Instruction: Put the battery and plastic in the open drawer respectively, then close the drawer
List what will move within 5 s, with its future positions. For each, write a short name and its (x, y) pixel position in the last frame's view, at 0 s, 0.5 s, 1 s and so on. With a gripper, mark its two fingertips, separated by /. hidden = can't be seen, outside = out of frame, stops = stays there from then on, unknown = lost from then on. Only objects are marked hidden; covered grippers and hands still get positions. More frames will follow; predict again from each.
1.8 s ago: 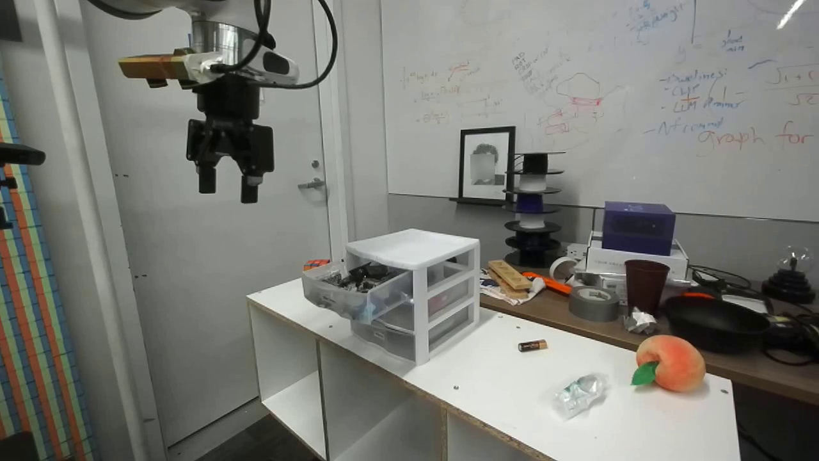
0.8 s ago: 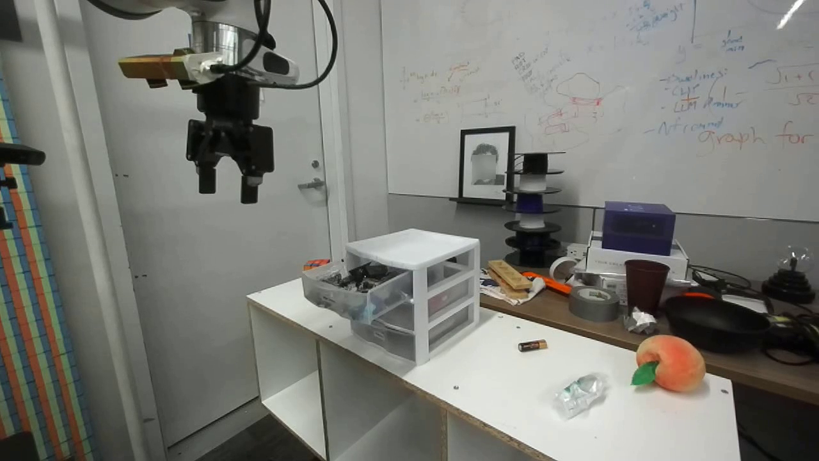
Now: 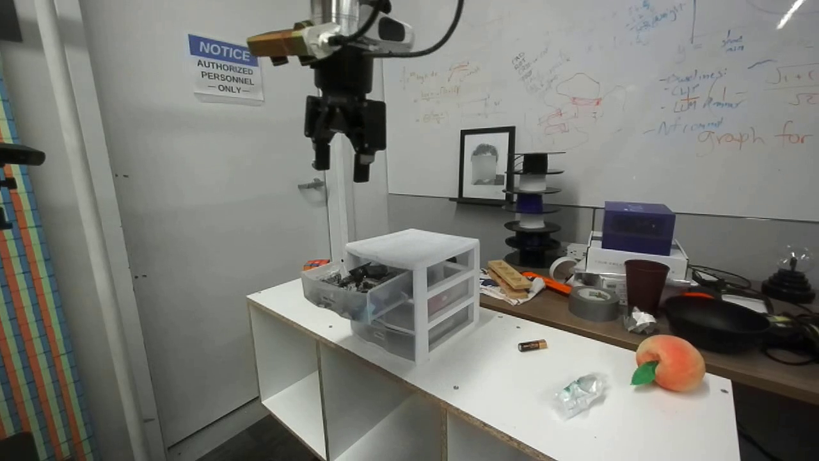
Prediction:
black and copper battery: (532, 346) (532, 346) (532, 346) (532, 346) (532, 346) (532, 346) (532, 346) (528, 347) (529, 344) (556, 280) (535, 214)
gripper: (360, 183)/(324, 171) (456, 221)/(425, 200) (521, 276)/(493, 253) (553, 347)/(523, 315) (549, 352)/(523, 318) (544, 349)/(520, 316) (541, 357)/(523, 331) (530, 351)/(525, 344) (523, 355)/(518, 349) (564, 291)/(558, 286) (543, 208)/(535, 205)

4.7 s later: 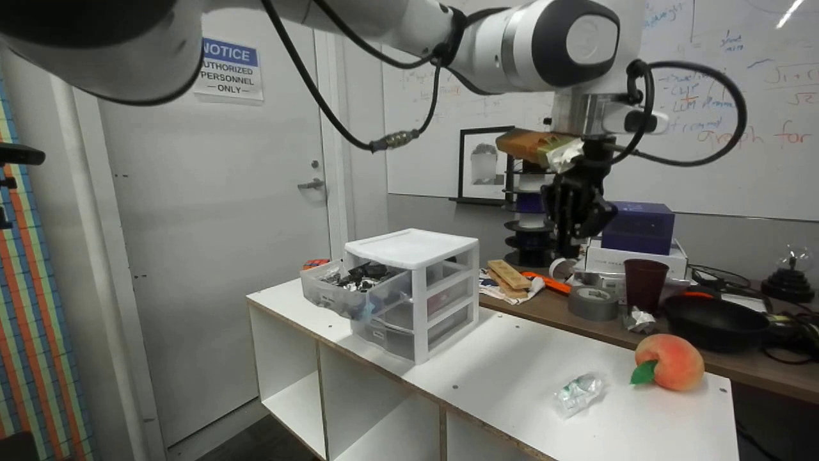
black and copper battery: (568, 252) (509, 207) (410, 210) (319, 271) (303, 278) (314, 265) (336, 271) (351, 281) stops
gripper: (569, 259)/(563, 254) (512, 196)/(504, 193) (412, 209)/(404, 206) (324, 276)/(315, 273) (308, 285)/(300, 282) (319, 267)/(311, 263) (341, 272)/(333, 268) (364, 274)/(347, 266) (400, 255)/(361, 234) (490, 270)/(443, 239) (539, 328)/(492, 288)

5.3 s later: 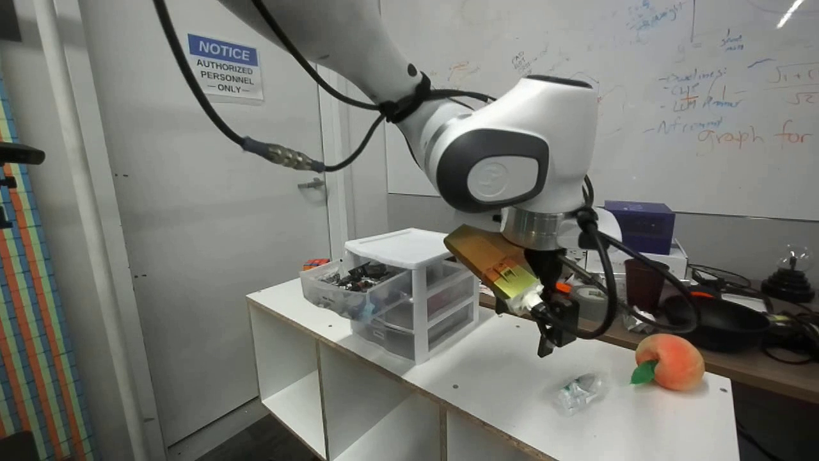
crumpled clear plastic wrapper: (580, 394) (580, 394) (580, 394) (580, 394) (580, 394) (576, 390) (554, 353) (528, 280) (458, 222) (345, 228) (319, 243)
gripper: (543, 354)/(502, 315) (577, 376)/(537, 338) (596, 368)/(554, 331) (598, 419)/(552, 378) (600, 426)/(567, 397) (581, 405)/(574, 400) (557, 368)/(550, 363) (535, 291)/(530, 288) (459, 232)/(453, 230) (339, 232)/(333, 230) (320, 254)/(315, 252)

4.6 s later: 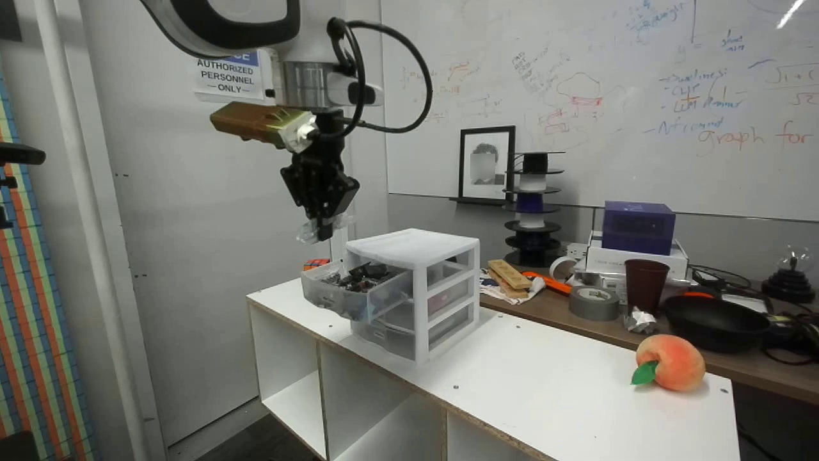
crumpled clear plastic wrapper: (322, 229) (321, 247) (335, 263) (346, 274) stops
gripper: (325, 240)/(320, 238) (323, 255)/(318, 253) (339, 273)/(335, 271) (354, 284)/(350, 282) (356, 292)/(347, 285) (368, 287)/(342, 267) (367, 259)/(336, 238) (332, 222)/(300, 206) (259, 247)/(228, 223) (248, 312)/(217, 283) (303, 339)/(280, 329)

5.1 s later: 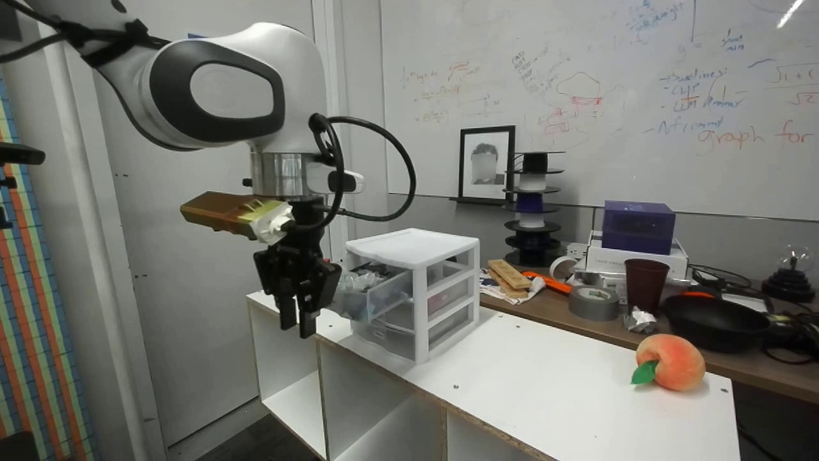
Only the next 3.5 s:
translucent plastic drawer: (367, 286) (371, 284) (411, 267) (417, 262) (412, 266) stops
gripper: (308, 336)/(288, 328) (316, 309)/(311, 307) (350, 276)/(346, 275) (350, 273)/(346, 272) (343, 283)/(338, 281) (317, 282)/(312, 280) (286, 252)/(280, 250) (256, 232)/(243, 227)

